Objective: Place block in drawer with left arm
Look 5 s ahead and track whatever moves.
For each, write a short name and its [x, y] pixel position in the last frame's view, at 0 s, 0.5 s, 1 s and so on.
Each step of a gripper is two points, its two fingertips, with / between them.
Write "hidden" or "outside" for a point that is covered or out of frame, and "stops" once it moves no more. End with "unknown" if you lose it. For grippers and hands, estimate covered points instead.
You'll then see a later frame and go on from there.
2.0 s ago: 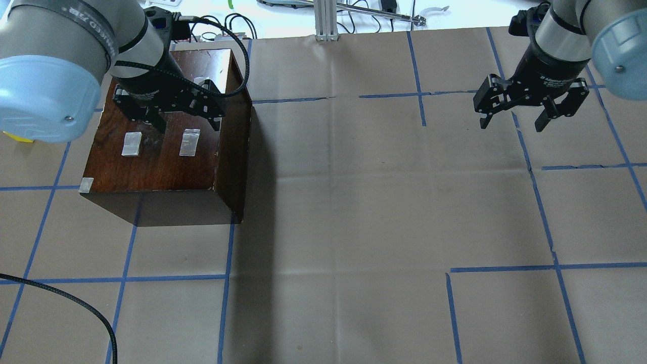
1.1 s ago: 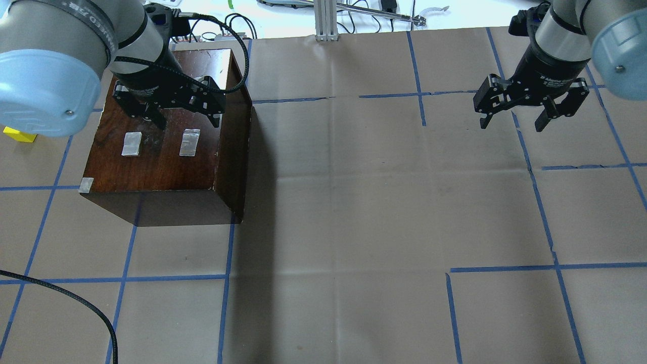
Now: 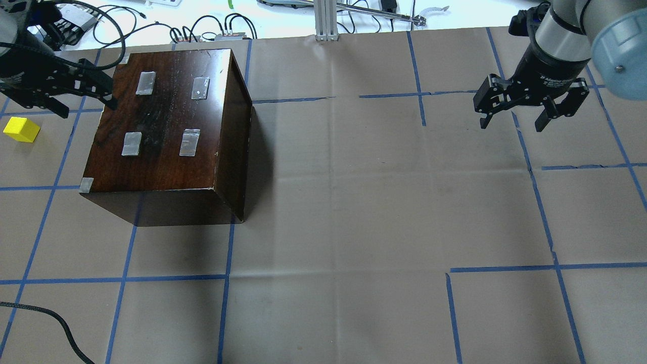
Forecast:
wooden drawer: hidden hidden hidden hidden hidden hidden hidden hidden [147, 134] [140, 134] [131, 135]
robot's left gripper: [69, 115]/[114, 108] [37, 124]/[76, 114] [37, 130]/[70, 117] [46, 136]/[77, 126] [60, 145]/[88, 136] [71, 150]/[98, 141] [78, 151]/[104, 142] [79, 149]/[105, 140] [70, 141]/[97, 133] [60, 141]/[88, 134] [46, 141]/[75, 135]

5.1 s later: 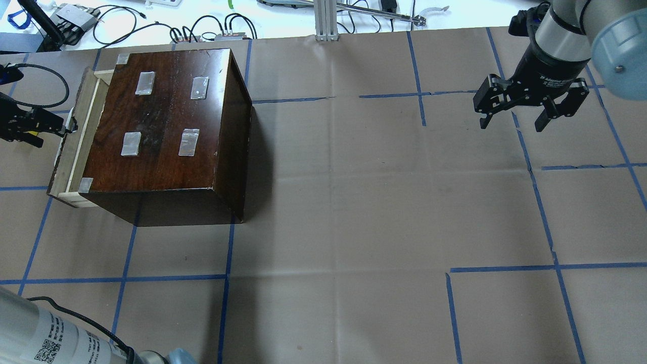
wooden drawer: [128, 135] [118, 135] [109, 135] stops
robot's left gripper: [42, 143]/[71, 137] [27, 142]/[56, 136] [18, 140]/[47, 135] [2, 132]/[34, 128] outside/[18, 116] outside/[2, 98] outside/[9, 101] outside/[24, 118] [5, 128]/[31, 129] [8, 126]/[24, 127] outside

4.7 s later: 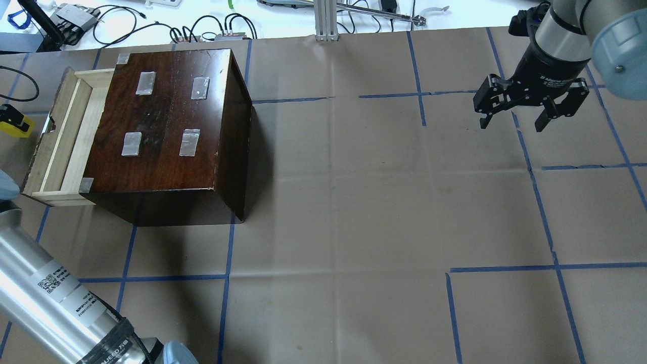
yellow block: [16, 125] hidden hidden hidden [57, 140] [68, 145] [77, 151] stops
robot's left gripper: outside/[13, 120] outside outside [22, 138]/[45, 135] [54, 145]/[76, 142] [63, 150]/[85, 147] [64, 150]/[88, 147] [41, 141]/[80, 136] [27, 130]/[71, 122] [75, 117]/[124, 105] [135, 125]/[185, 113]

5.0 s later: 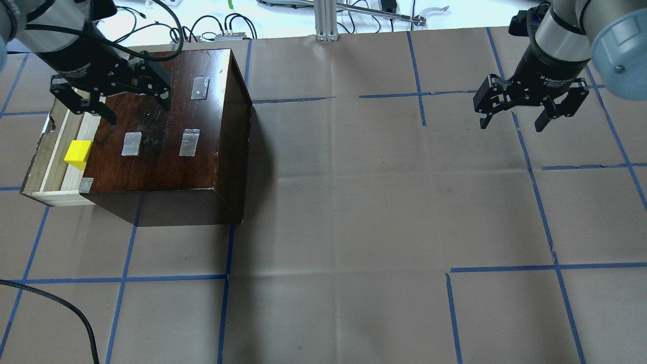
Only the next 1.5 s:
robot's left gripper: [135, 125]/[185, 113] [152, 133]/[203, 124] [157, 132]/[208, 128] [158, 132]/[208, 129]

